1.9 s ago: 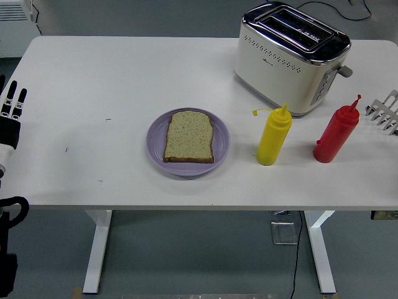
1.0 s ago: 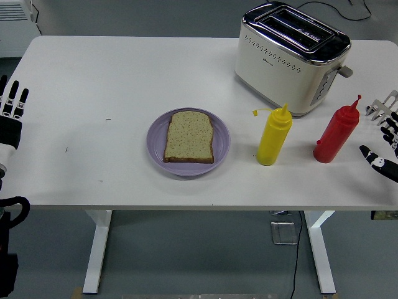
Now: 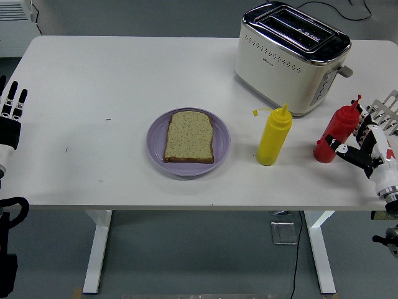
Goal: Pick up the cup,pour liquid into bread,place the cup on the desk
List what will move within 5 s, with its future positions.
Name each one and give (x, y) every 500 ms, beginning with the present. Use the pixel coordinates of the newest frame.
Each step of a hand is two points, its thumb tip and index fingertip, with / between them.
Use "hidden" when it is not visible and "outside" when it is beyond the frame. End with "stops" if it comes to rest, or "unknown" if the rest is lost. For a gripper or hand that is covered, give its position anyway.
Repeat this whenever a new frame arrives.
red squeeze bottle: (336, 133) (336, 133) (338, 133) (344, 131) (349, 130) (375, 103) (351, 56) (314, 31) (289, 24) (286, 19) (282, 30)
right robot hand: (328, 138)/(353, 102) (315, 130)/(343, 97) (317, 125)/(340, 99) (328, 126)/(335, 112) (333, 120)/(340, 111) (355, 95)/(361, 83) (333, 65)/(336, 51) (297, 46)/(294, 35) (274, 42)/(266, 30) (271, 39)/(264, 25) (268, 49)/(261, 36)

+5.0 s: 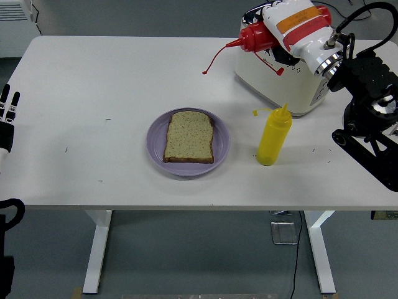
red squeeze bottle: (282, 30) (272, 51) (298, 8) (372, 5) (373, 37) (369, 71) (359, 101) (354, 115) (346, 122) (336, 124) (333, 130)
right robot hand: (268, 49)/(261, 36) (257, 69)/(251, 56) (282, 29)/(275, 15) (341, 2)/(349, 0) (352, 29)/(358, 19) (351, 63)/(355, 51) (340, 95)/(343, 83) (336, 110)/(340, 98) (329, 116)/(333, 105) (320, 118)/(323, 106) (316, 123)/(319, 112)

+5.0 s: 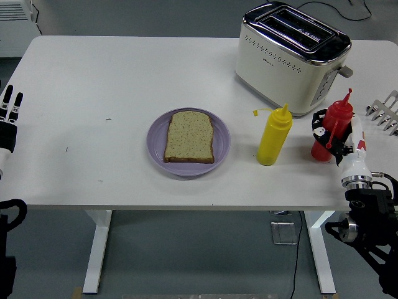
right robot hand: (316, 123)/(319, 112) (313, 125)/(317, 114) (316, 125)/(320, 114) (317, 130)/(321, 118) (318, 133)/(319, 120) (312, 126)/(340, 99) (318, 128)/(348, 100) (323, 137)/(354, 106) (339, 148)/(372, 117) outside outside

